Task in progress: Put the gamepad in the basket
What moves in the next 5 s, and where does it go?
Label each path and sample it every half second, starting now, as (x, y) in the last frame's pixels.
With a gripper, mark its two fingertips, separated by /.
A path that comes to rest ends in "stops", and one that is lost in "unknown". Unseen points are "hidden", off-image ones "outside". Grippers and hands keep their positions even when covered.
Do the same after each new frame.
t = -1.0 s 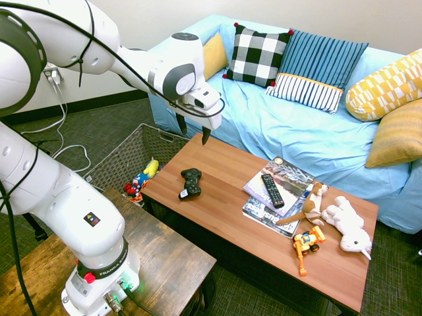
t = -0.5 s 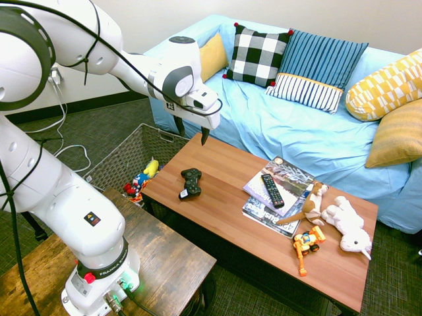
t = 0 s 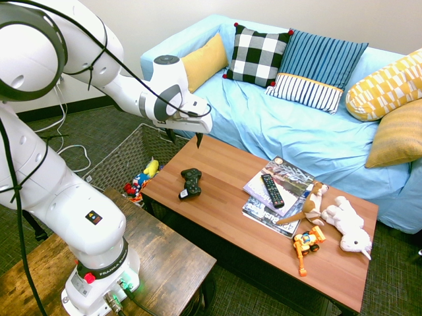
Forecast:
black gamepad: (191, 184) (191, 184) (191, 184) (191, 184) (190, 183) (190, 182) (185, 175) (165, 154) (143, 150) (137, 162) (139, 172)
robot gripper: (175, 144)/(198, 148) (177, 157)/(199, 160) (180, 170)/(201, 172) (182, 181)/(202, 181) (184, 182)/(200, 183) (185, 184)/(198, 184) (181, 179)/(191, 179) (162, 158)/(171, 158) (141, 154)/(150, 155) (134, 166)/(143, 166) (136, 175)/(145, 176)

